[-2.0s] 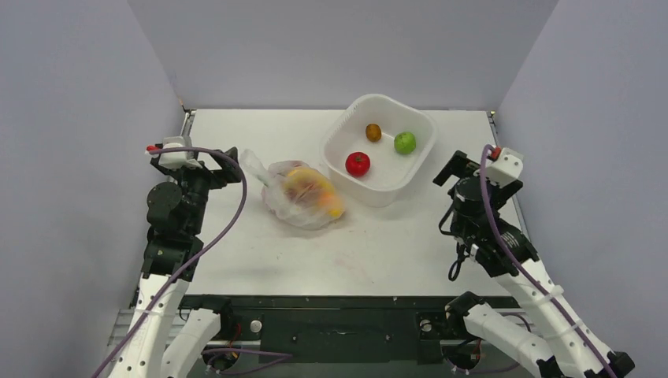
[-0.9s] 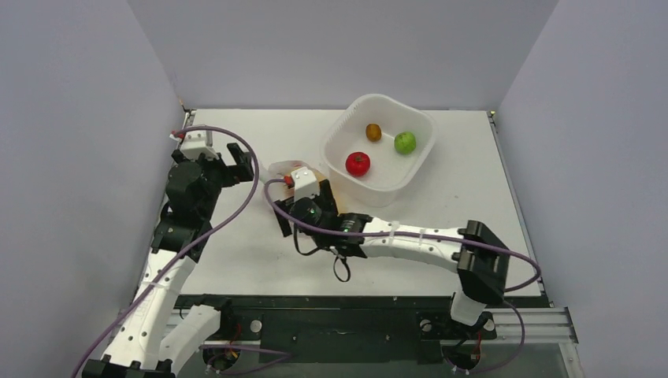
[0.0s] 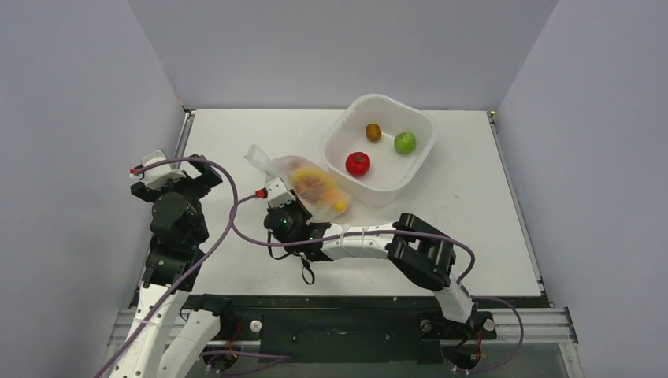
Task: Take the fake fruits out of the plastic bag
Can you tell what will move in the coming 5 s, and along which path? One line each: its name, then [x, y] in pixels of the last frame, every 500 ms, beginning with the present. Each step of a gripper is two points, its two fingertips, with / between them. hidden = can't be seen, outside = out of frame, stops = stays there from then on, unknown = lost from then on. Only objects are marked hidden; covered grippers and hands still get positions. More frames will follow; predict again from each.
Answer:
translucent plastic bag: [303, 187] [313, 198] [325, 204] [328, 206] [329, 210] [331, 209] [329, 209] [327, 209] [325, 207] stops
red pomegranate: hidden [285, 204] [298, 205] [299, 207] [296, 209] [298, 211] [299, 210] [299, 204] [291, 210] [289, 217] [285, 217]
orange-yellow mango: [335, 200] [352, 217] [355, 221] [357, 225] [356, 230] [358, 228] [356, 228] [346, 229] [343, 232] stops
robot's left gripper: [168, 173]/[201, 156] [219, 158]/[249, 156] [284, 165]/[305, 180] [303, 183]/[320, 194] [304, 193]/[319, 202] [317, 202]/[317, 202] [316, 198]/[316, 198] [295, 184]/[295, 184] [285, 174]/[305, 189] [306, 184]/[321, 195] [287, 178]/[287, 178]
robot's right gripper: [291, 200]/[294, 199] [314, 198]/[314, 198] [334, 201]/[334, 201] [336, 201]/[336, 201] [332, 208]/[332, 208] [343, 195]/[352, 196] [335, 200]/[337, 200] [355, 203]/[355, 203] [352, 207]/[352, 207] [339, 210]/[339, 210] [342, 209]/[342, 209]

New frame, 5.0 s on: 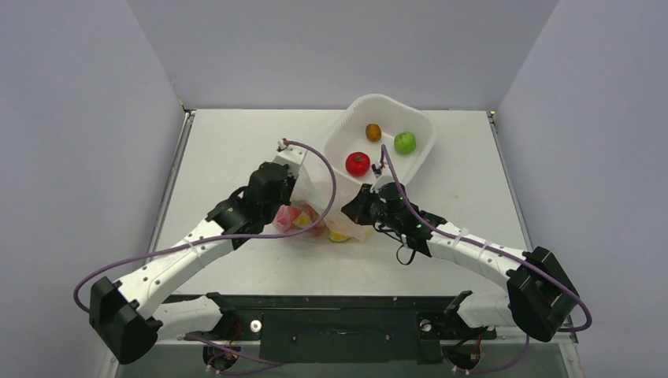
translucent plastic bag: [322, 209] [308, 208] [305, 206] [306, 206] [308, 210] [310, 217] [311, 223] [306, 219] [308, 218] [304, 215] [295, 210]
red pomegranate: [285, 217] [269, 217] [271, 218] [272, 218] [273, 218] [271, 220] [272, 223] [265, 223] hidden hidden [261, 222]
orange-yellow mango: [340, 232] [320, 237] [320, 236] [322, 236] [323, 239] [323, 243] [324, 244] [324, 243] [324, 244] [322, 241] [318, 236]
robot's left gripper: [285, 177]/[285, 177] [262, 170]/[262, 170] [268, 171]/[268, 171] [271, 172]/[271, 172] [268, 171]/[268, 171] [253, 171]/[279, 176] [281, 213]/[299, 230] [292, 205]/[299, 226] [269, 187]/[284, 204] [251, 164]/[277, 179] [259, 161]/[259, 161]
robot's right gripper: [343, 209]/[343, 209] [344, 213]/[352, 214] [333, 187]/[351, 183] [301, 168]/[310, 168] [343, 192]/[343, 192] [344, 198]/[344, 198] [341, 201]/[341, 201] stops

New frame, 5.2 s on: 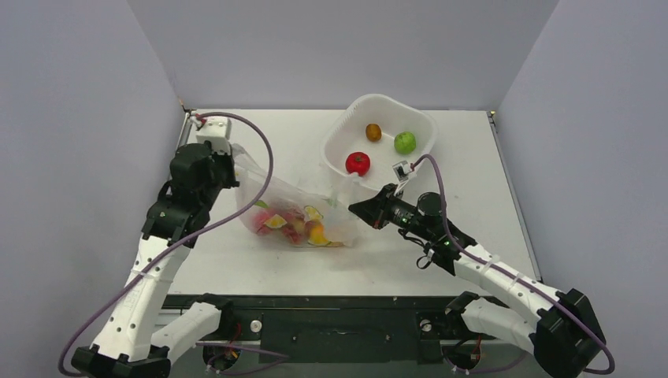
translucent plastic bag: [292, 209] [285, 200] [288, 199] [291, 205] [290, 205] [290, 204] [285, 199] [271, 199] [276, 220] stops
red pomegranate: [261, 222] [254, 220] [253, 221] [256, 227] [256, 227] [256, 227] [258, 229] [264, 236] [254, 240] stops
orange-yellow mango: [317, 234] [316, 228] [316, 228] [315, 232] [315, 232] [316, 230] [317, 215] [310, 197] [312, 227] [316, 233] [316, 232]
robot's left gripper: [232, 160]/[232, 160] [217, 153]/[217, 153] [243, 177]/[243, 177] [248, 183]/[248, 183] [250, 182]/[250, 182] [250, 182]/[250, 182] [229, 181]/[229, 181] [210, 182]/[210, 182] [222, 184]/[222, 184] [234, 188]/[234, 188] [238, 189]/[238, 189]
robot's right gripper: [349, 207]/[349, 207] [360, 161]/[360, 161] [342, 180]/[343, 180] [333, 194]/[353, 191] [303, 181]/[322, 183] [308, 172]/[320, 173] [304, 144]/[304, 144] [294, 144]/[294, 144] [330, 242]/[330, 242] [335, 225]/[345, 212] [305, 194]/[310, 190]

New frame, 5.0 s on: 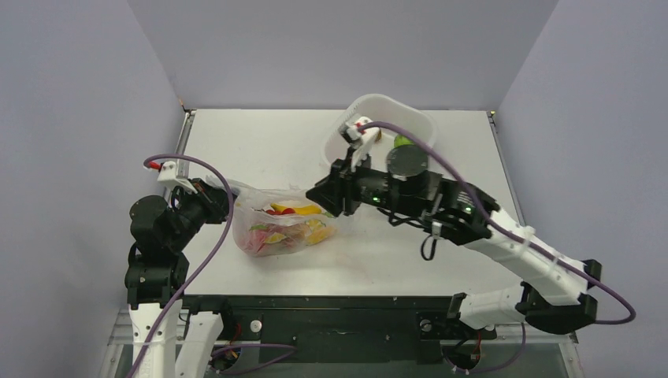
translucent plastic bag: [280, 220] [281, 222] [286, 229] [288, 235] [289, 231] [292, 229] [293, 229] [292, 229] [292, 230] [292, 232] [286, 231]
red pomegranate: [256, 241] [256, 243] [258, 249] [260, 255] stops
orange-yellow mango: [316, 232] [317, 231] hidden [319, 216] hidden hidden hidden [310, 215] [312, 217] [315, 220] [309, 218]
robot's left gripper: [238, 189]/[238, 189] [237, 190]/[237, 190] [241, 207]/[241, 207] [239, 233]/[239, 233] [240, 245]/[246, 245] [207, 229]/[220, 233] [263, 194]/[271, 191] [292, 212]/[300, 213] [295, 223]/[305, 225] [291, 220]/[291, 220] [252, 190]/[252, 190]
robot's right gripper: [306, 195]/[311, 190] [288, 205]/[290, 204] [299, 258]/[300, 257] [284, 232]/[290, 228] [279, 211]/[289, 205] [283, 224]/[294, 217] [291, 236]/[302, 228] [295, 236]/[306, 229] [296, 240]/[308, 233] [307, 244]/[315, 239] [293, 249]/[296, 247]

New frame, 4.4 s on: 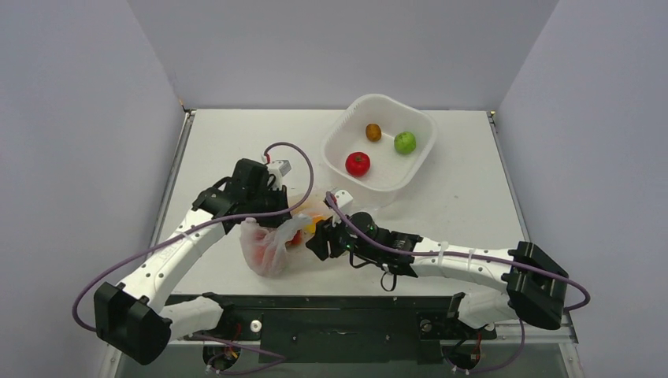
translucent plastic bag: [292, 232] [287, 231] [281, 230] [279, 229] [287, 228] stops
orange-yellow mango: [316, 220] [310, 218] [303, 216] [299, 212] [303, 210] [307, 209] hidden hidden hidden hidden [303, 209]
robot's left gripper: [295, 224]/[295, 224] [258, 192]/[258, 192] [245, 187]/[245, 187] [220, 190]/[233, 188] [243, 217]/[256, 217] [250, 231]/[262, 232] [263, 226]/[274, 234] [277, 228]/[288, 244] [287, 231]/[295, 245] [275, 253]/[275, 253] [280, 255]/[280, 255]
robot's right gripper: [307, 244]/[317, 238] [293, 248]/[296, 246] [308, 265]/[310, 264] [289, 223]/[292, 221] [271, 232]/[279, 227] [260, 248]/[270, 241] [259, 242]/[268, 236] [260, 238]/[269, 233] [259, 235]/[268, 230] [266, 245]/[277, 238] [257, 263]/[279, 246]

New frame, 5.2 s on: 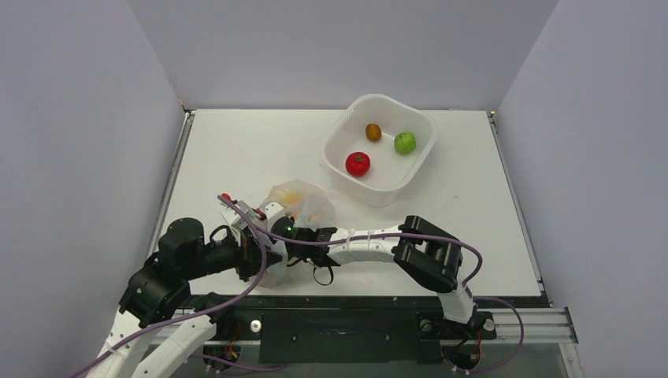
translucent plastic bag: [288, 227] [284, 221] [279, 218] [273, 216] [270, 214] [271, 217] [273, 217] [274, 217] [274, 216] [279, 215] [281, 213]
red pomegranate: hidden hidden [263, 232] [263, 235] [263, 236] [279, 223] [282, 217] [271, 212] [257, 216] [259, 235] [329, 185]
orange-yellow mango: [297, 204] [296, 200] [295, 197] [295, 194] [286, 189] [288, 191] [293, 198] [298, 203] [304, 205] stops
robot's left gripper: [282, 257]/[282, 257] [279, 257]/[279, 257] [268, 258]/[268, 258] [265, 261]/[265, 261] [264, 262]/[264, 262] [259, 262]/[259, 262] [266, 262]/[266, 262] [265, 256]/[265, 256] [250, 252]/[250, 252] [238, 250]/[238, 250] [251, 248]/[251, 248]
robot's right gripper: [258, 261]/[280, 244] [278, 242]/[282, 240] [280, 234]/[296, 225] [250, 241]/[275, 226] [247, 237]/[261, 229] [283, 222]/[299, 215] [280, 220]/[295, 212] [271, 205]/[284, 196] [255, 215]/[261, 209] [253, 238]/[258, 232] [334, 135]/[348, 136]

